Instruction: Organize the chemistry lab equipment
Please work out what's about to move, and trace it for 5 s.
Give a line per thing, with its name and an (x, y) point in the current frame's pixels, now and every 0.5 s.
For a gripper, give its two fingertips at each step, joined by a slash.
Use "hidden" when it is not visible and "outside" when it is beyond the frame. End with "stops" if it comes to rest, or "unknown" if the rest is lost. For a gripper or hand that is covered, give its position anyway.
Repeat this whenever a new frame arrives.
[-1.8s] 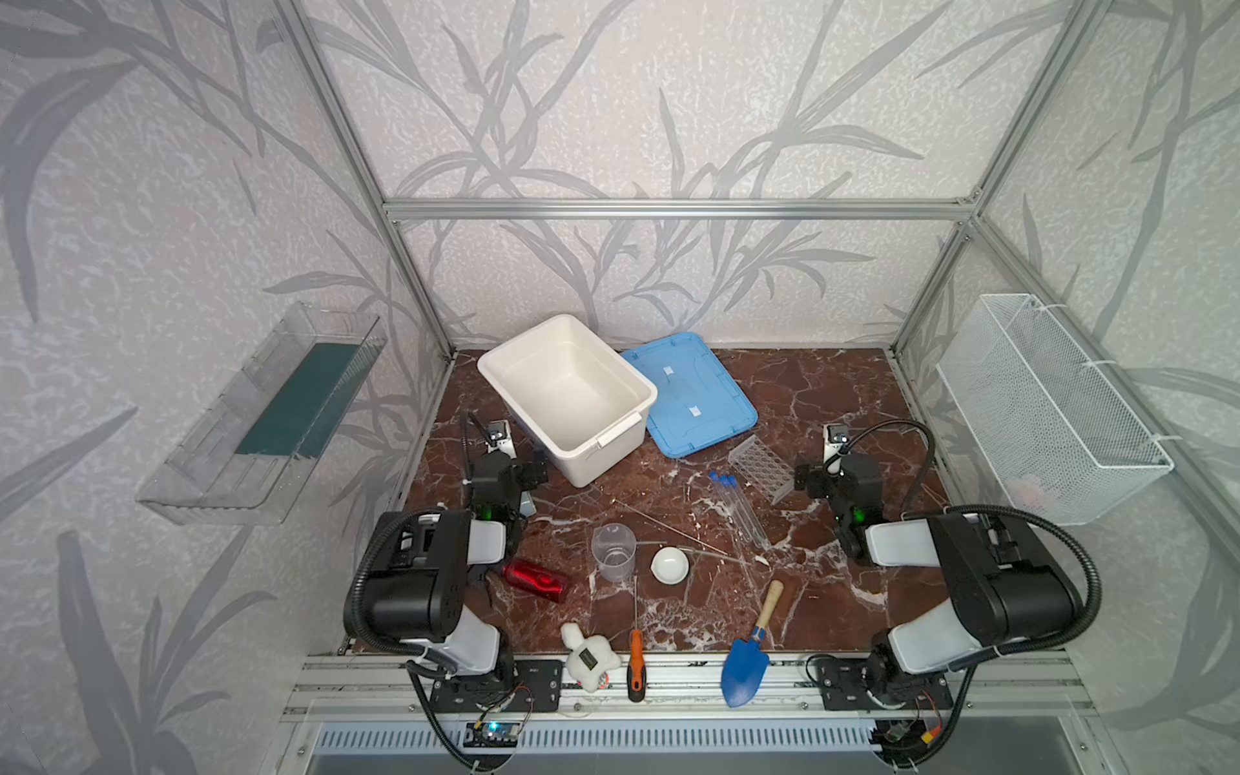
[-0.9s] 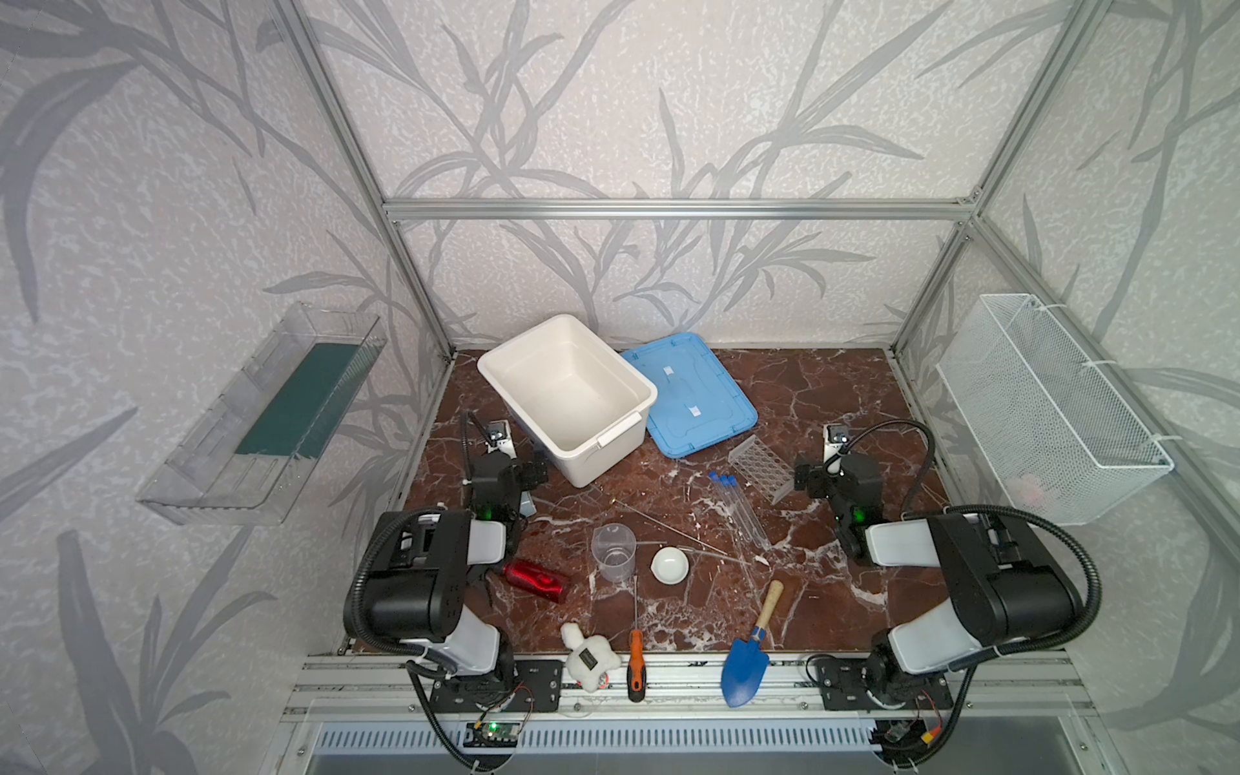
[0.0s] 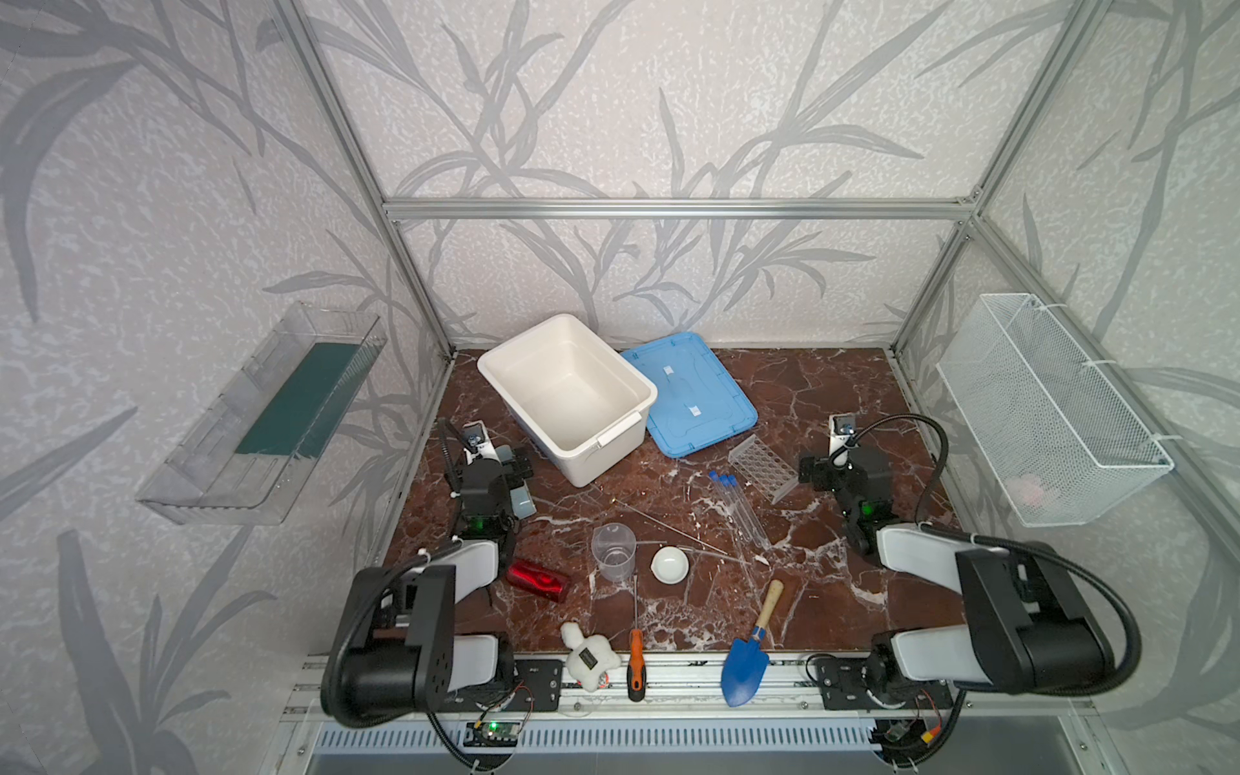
robot's left gripper: (464, 455)/(513, 441) (448, 443)/(498, 421) (502, 419)/(536, 394) (670, 440)/(719, 437) (709, 492)/(742, 493) (720, 507)/(747, 506) (720, 511)/(739, 510) (716, 513)/(736, 513) (711, 516)/(725, 516) (708, 528)/(715, 527) (704, 511)/(710, 510)
robot's right gripper: (804, 447)/(853, 444) (833, 425)/(883, 438) (816, 434)/(858, 441) (789, 454)/(832, 460) (804, 458)/(843, 471) (796, 468)/(833, 481) (796, 469)/(833, 483) (797, 469)/(834, 483) (797, 469)/(834, 483) (791, 471)/(827, 485) (783, 467)/(814, 483)

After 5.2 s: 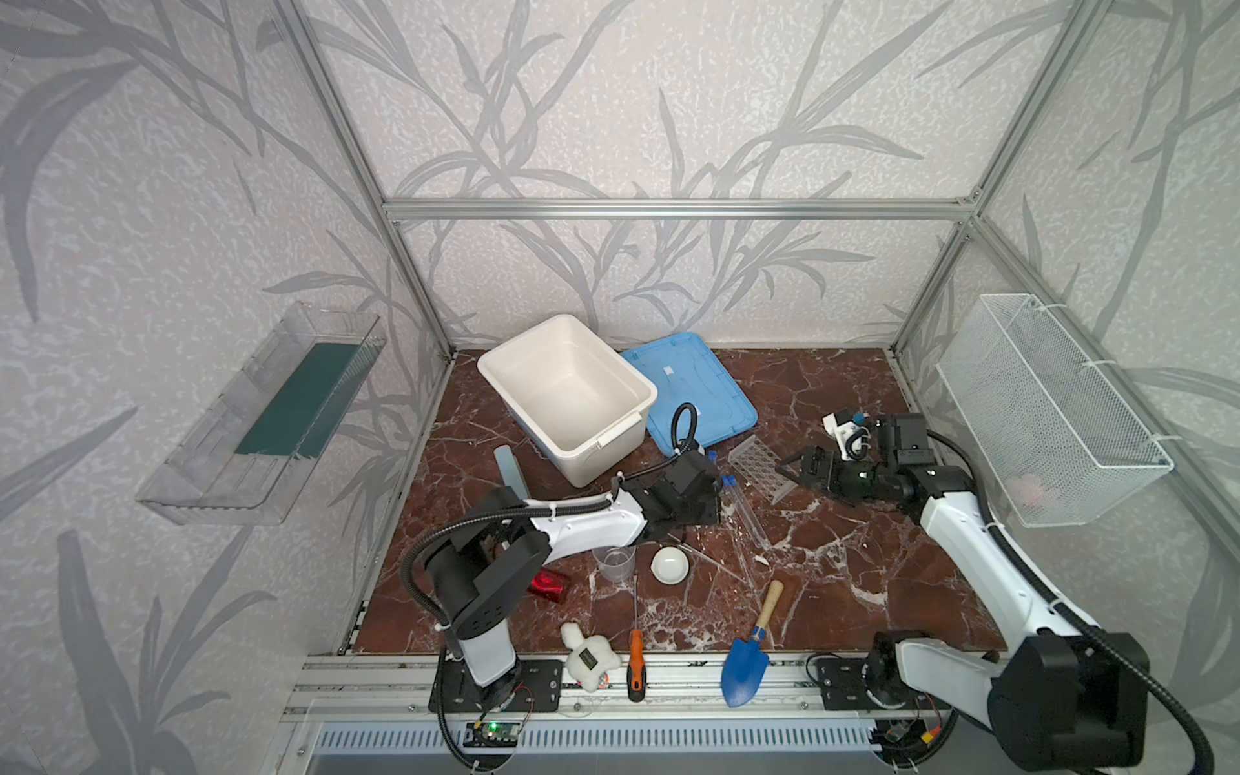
blue-capped test tube: (721, 482) (721, 465) (709, 473) (708, 474) (706, 474) (716, 469) (761, 439) (759, 424) stops
robot's left gripper: (710, 503)/(715, 503) (717, 485)/(721, 487) (705, 489)/(710, 492) (707, 487)/(712, 489) (707, 489)/(711, 492) (685, 479)/(729, 496) (698, 455)/(746, 454) (703, 452)/(745, 446) (707, 454)/(752, 451) stops
robot's right gripper: (776, 468)/(806, 483) (740, 437)/(766, 441) (717, 447)/(734, 447) (712, 445)/(723, 446) (712, 448)/(717, 449) (720, 444)/(726, 444) (767, 411)/(776, 410) (762, 396)/(770, 394) (764, 395)/(772, 394) (768, 399)/(776, 399) (769, 406)/(777, 406)

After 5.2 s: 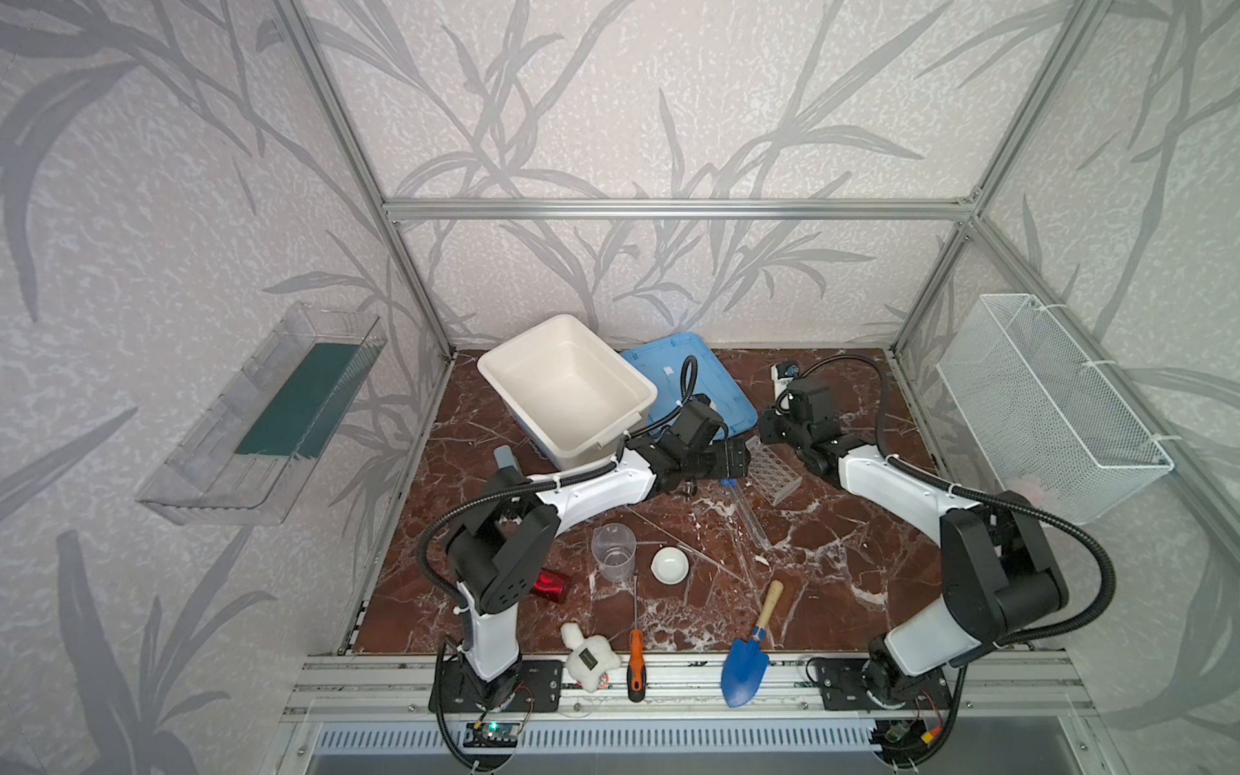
robot's left gripper: (706, 461)/(750, 458) (704, 475)/(750, 476) (727, 499)/(764, 502) (730, 518)/(757, 521) (726, 525)/(749, 528) (728, 515)/(762, 516) (724, 517)/(758, 516) (736, 506)/(770, 504) (733, 509)/(759, 507) (713, 519)/(730, 518) (711, 503)/(723, 503)
robot's right gripper: (766, 410)/(774, 409) (761, 414)/(809, 414) (805, 465)/(852, 479) (808, 488)/(855, 502) stops

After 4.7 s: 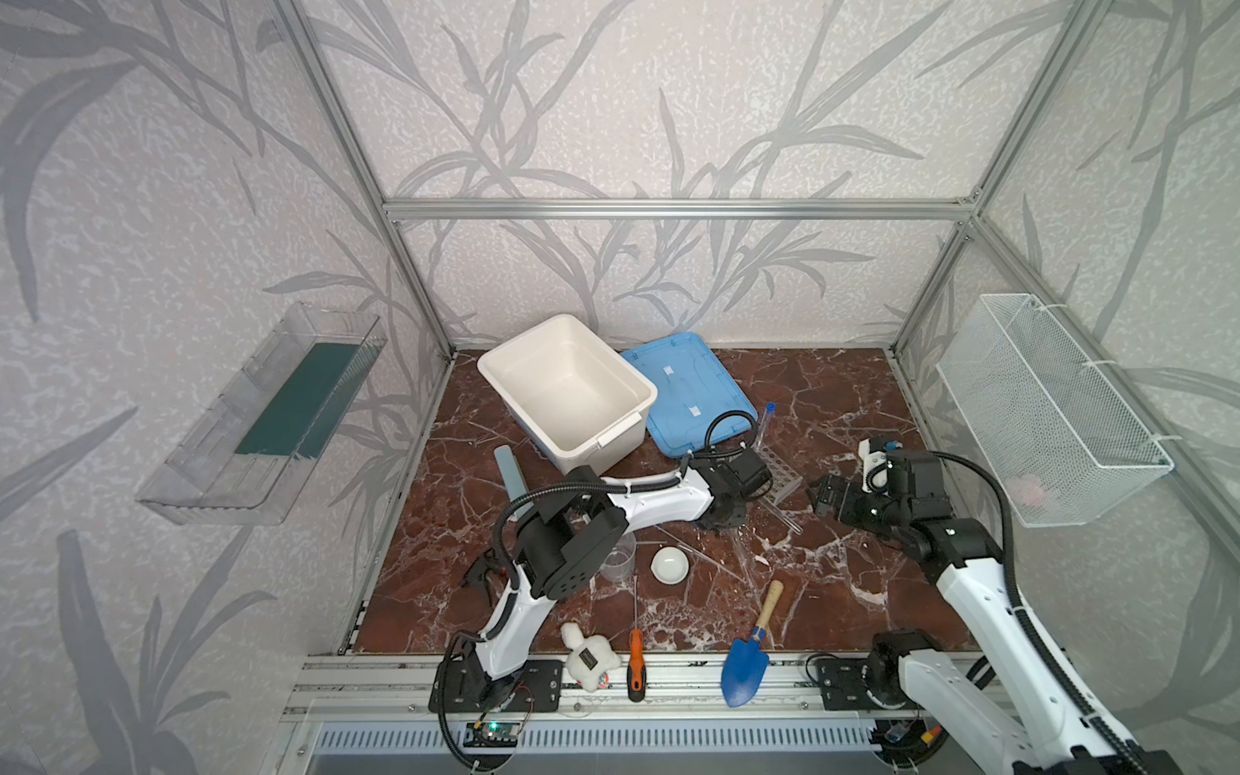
blue-capped test tube: (738, 519) (730, 517) hidden hidden hidden (738, 489) (739, 491) (740, 493) (752, 484) (783, 459) (796, 434)
robot's left gripper: (711, 515)/(726, 514) (710, 510)/(730, 511) (711, 538)/(725, 539) (711, 540)/(719, 541) (720, 528)/(726, 529) (731, 522)/(736, 524) (737, 518)/(741, 520) (737, 518)/(742, 520) (734, 517)/(744, 521) (735, 481)/(782, 487) (721, 481)/(768, 479)
robot's right gripper: (808, 488)/(853, 504) (809, 489)/(853, 504) (790, 488)/(828, 502) (785, 487)/(820, 501) (780, 482)/(813, 497) (754, 455)/(783, 465) (735, 463)/(752, 466) (739, 467)/(747, 468) (742, 467)/(748, 469) (775, 441)/(783, 441) (794, 410)/(803, 410)

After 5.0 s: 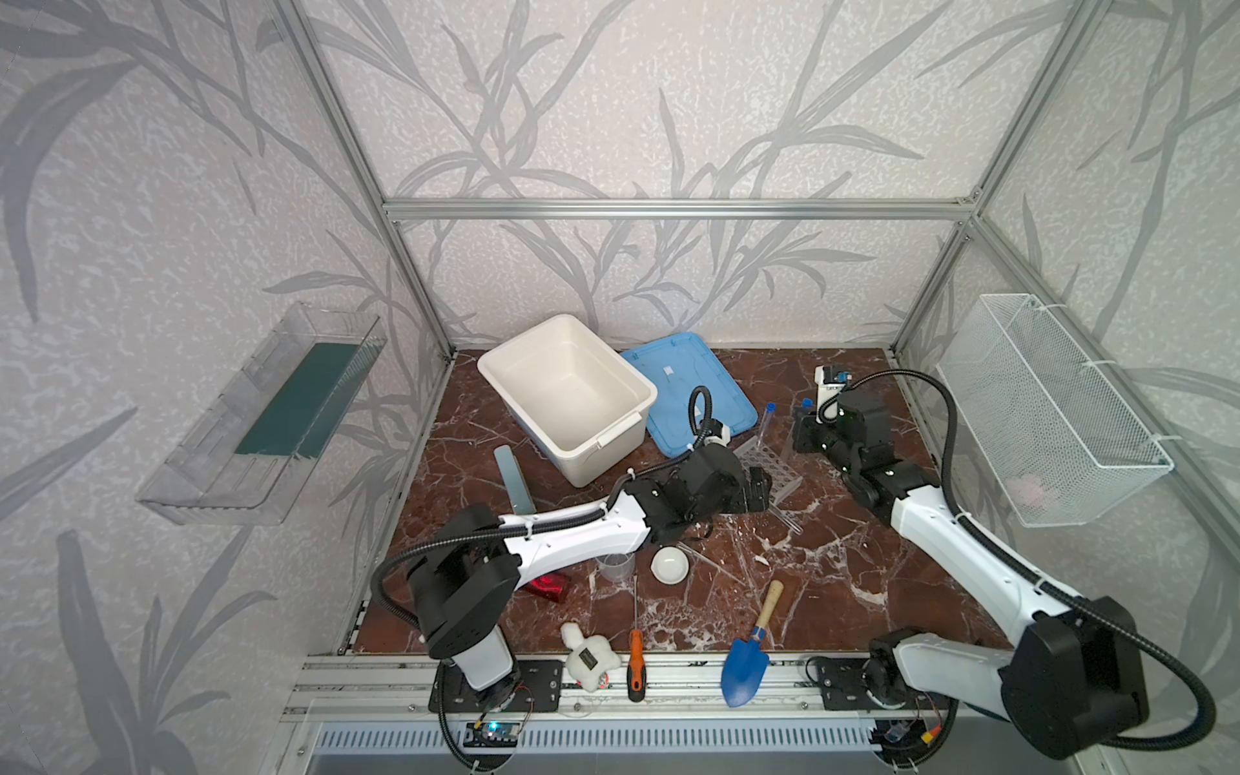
robot's left gripper: (721, 481)/(768, 479) (723, 484)/(768, 483) (726, 490)/(771, 491) (726, 490)/(771, 491) (726, 489)/(770, 490) (722, 488)/(770, 489) (740, 509)/(789, 512) (743, 513)/(791, 518) (747, 512)/(794, 519) (739, 525)/(760, 528) (728, 533)/(736, 534)
robot's right gripper: (794, 410)/(803, 410) (781, 410)/(789, 409) (779, 405)/(788, 405) (780, 409)/(789, 408) (780, 416)/(790, 415) (772, 429)/(816, 430) (840, 443)/(886, 465) (842, 459)/(886, 481) stops

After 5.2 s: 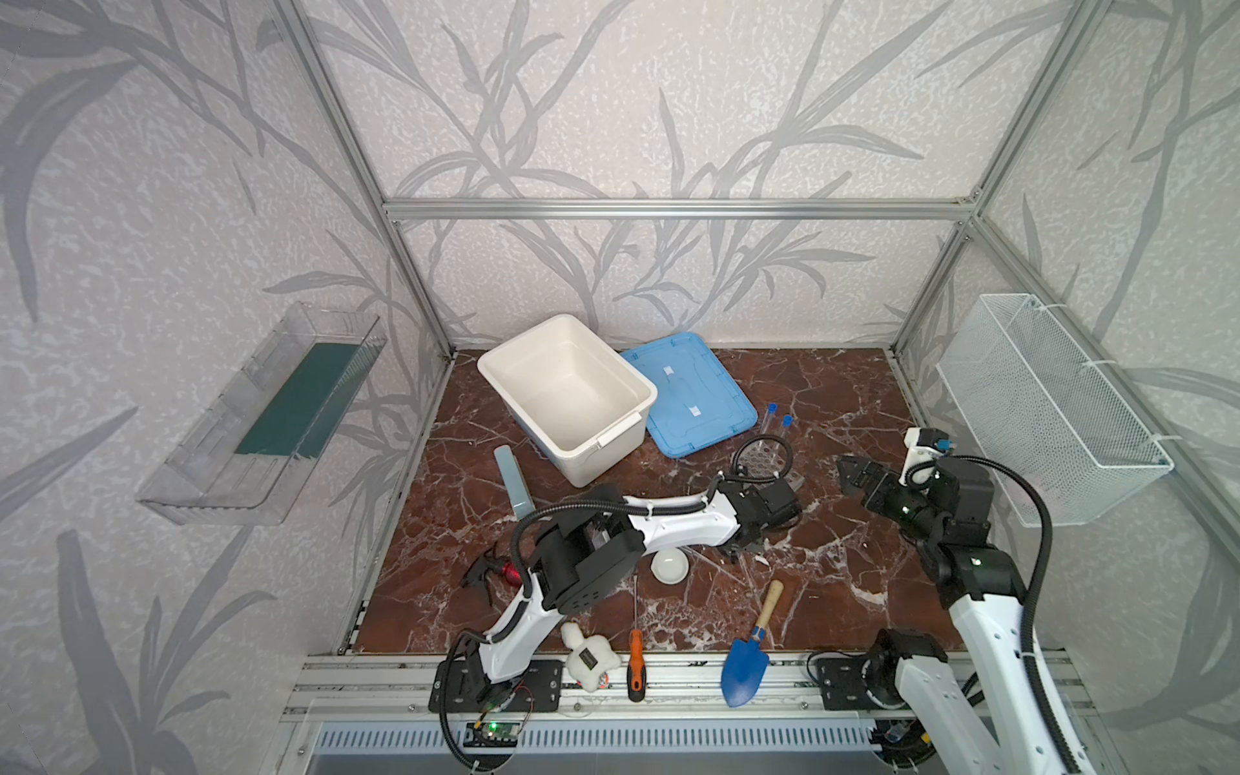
blue-capped test tube: hidden (728, 480) (732, 474) (736, 468) (736, 471) (738, 473) (763, 463) (798, 456) (798, 451) stops
robot's left gripper: (728, 533)/(733, 533) (711, 527)/(717, 527) (729, 502)/(734, 504) (729, 498)/(735, 499) (729, 500)/(735, 501) (727, 503)/(735, 506) (721, 495)/(766, 511) (742, 484)/(784, 496) (747, 479)/(789, 489) stops
robot's right gripper: (839, 459)/(881, 478) (816, 452)/(848, 465) (747, 451)/(774, 451) (735, 444)/(750, 446) (734, 443)/(741, 444) (734, 447)/(738, 448) (768, 435)/(774, 435) (804, 431)/(815, 430) (804, 419)/(815, 419) stops

